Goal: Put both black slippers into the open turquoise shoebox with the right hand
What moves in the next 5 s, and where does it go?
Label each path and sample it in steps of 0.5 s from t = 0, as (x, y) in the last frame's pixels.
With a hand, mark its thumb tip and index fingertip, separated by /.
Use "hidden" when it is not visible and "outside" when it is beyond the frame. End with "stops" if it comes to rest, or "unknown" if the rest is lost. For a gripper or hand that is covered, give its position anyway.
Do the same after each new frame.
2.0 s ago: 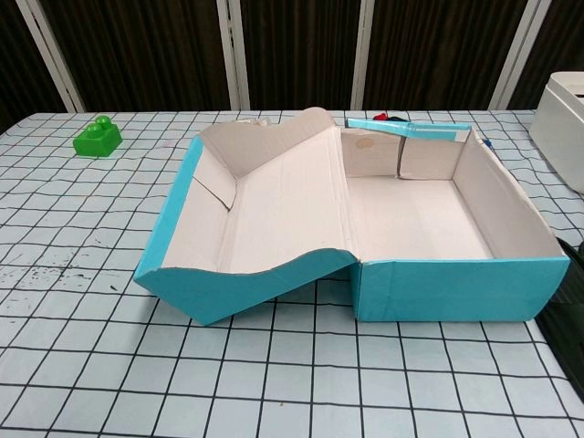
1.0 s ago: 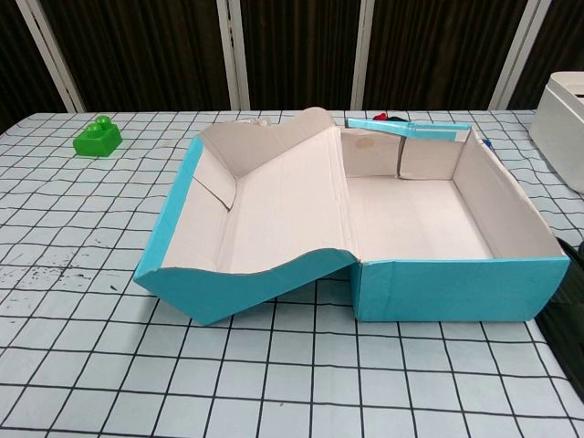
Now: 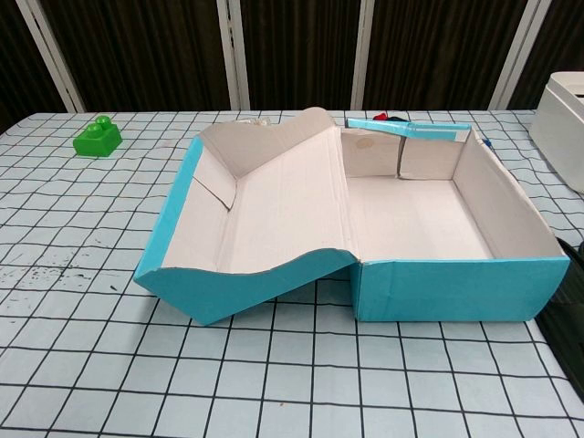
black slipper: (579, 324) (579, 324) (579, 324) (579, 324) (580, 324) (582, 308) (582, 269) (582, 128) (547, 132) (458, 145) (418, 139)
five-fingered robot hand: outside outside outside outside outside outside outside outside outside (452, 167)/(436, 91) (418, 149)/(425, 88)

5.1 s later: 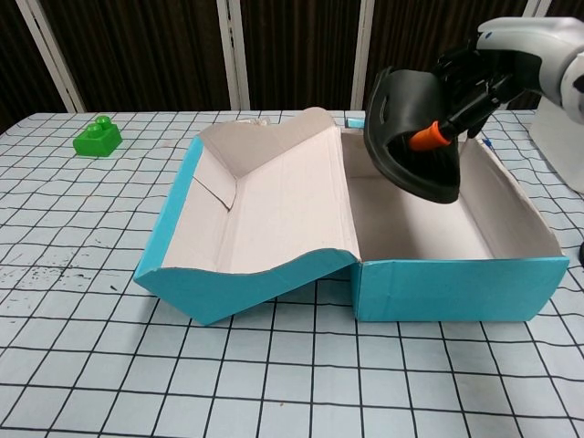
turquoise shoebox: (351, 219) (351, 219) (351, 219) (346, 218) (344, 219) (342, 221) (339, 224) stops
black slipper: (412, 137) (394, 154) (369, 168) (363, 195) (367, 210) (370, 215) stops
five-fingered robot hand: (410, 144)/(422, 87) (391, 155)/(405, 112) (369, 166)/(381, 129) (368, 196)/(380, 162) (374, 222)/(386, 181) (378, 241)/(387, 191) (376, 250)/(384, 193) (382, 250)/(380, 185) (392, 252)/(382, 177) (406, 245)/(384, 171) (414, 211)/(393, 135)

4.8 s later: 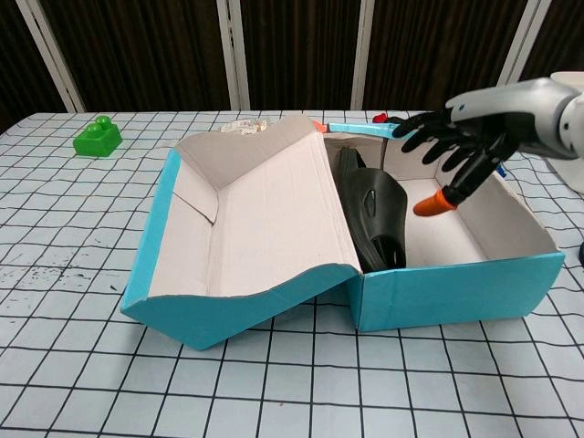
black slipper: (582, 255) (582, 255) (582, 255) (582, 255) (582, 255) (582, 256) (582, 261) (582, 269) hidden hidden (541, 84)
robot's right hand: (411, 170) outside outside outside outside outside outside outside outside outside outside

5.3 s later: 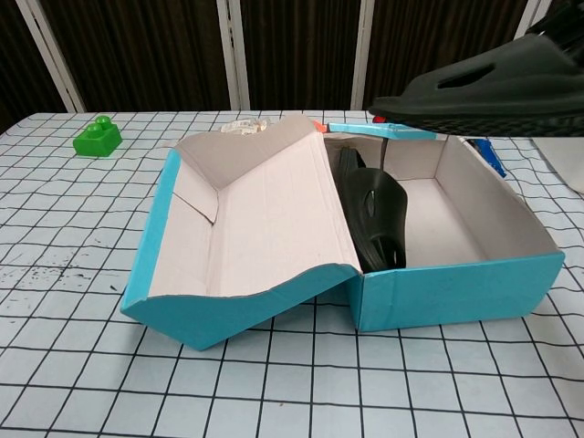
turquoise shoebox: (339, 228) (339, 228) (341, 228) (340, 228) (340, 228) (343, 228) (339, 228) (313, 224) (296, 221) stops
black slipper: (370, 217) (370, 217) (372, 216) (372, 216) (372, 216) (374, 216) (369, 216) (344, 214) (330, 213) stops
black slipper: (511, 96) (484, 125) (488, 164) (482, 190) (482, 190) (484, 195) (479, 209) (450, 221) (433, 221) (432, 218) (425, 222)
five-fingered robot hand: (534, 62)/(522, 46) (467, 106)/(459, 91) (481, 126)/(485, 114) (460, 126)/(455, 102) (502, 124)/(498, 110) (517, 153)/(515, 151) (505, 179)/(504, 175) (475, 201)/(475, 195) (447, 186)/(448, 181) (418, 168)/(420, 165) (395, 191)/(397, 187)

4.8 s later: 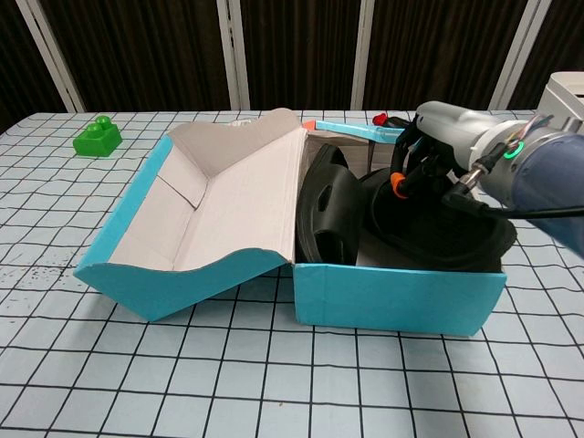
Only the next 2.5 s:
turquoise shoebox: (295, 221) (294, 216) (294, 216) (281, 214) stops
black slipper: (329, 213) (328, 204) (328, 204) (317, 203) stops
black slipper: (432, 219) (416, 226) (411, 228) (400, 219) stops
five-fingered robot hand: (393, 177)/(395, 173) (399, 213)/(400, 208) (393, 227)/(396, 220) (375, 174)/(369, 171) (470, 110)/(451, 69) outside

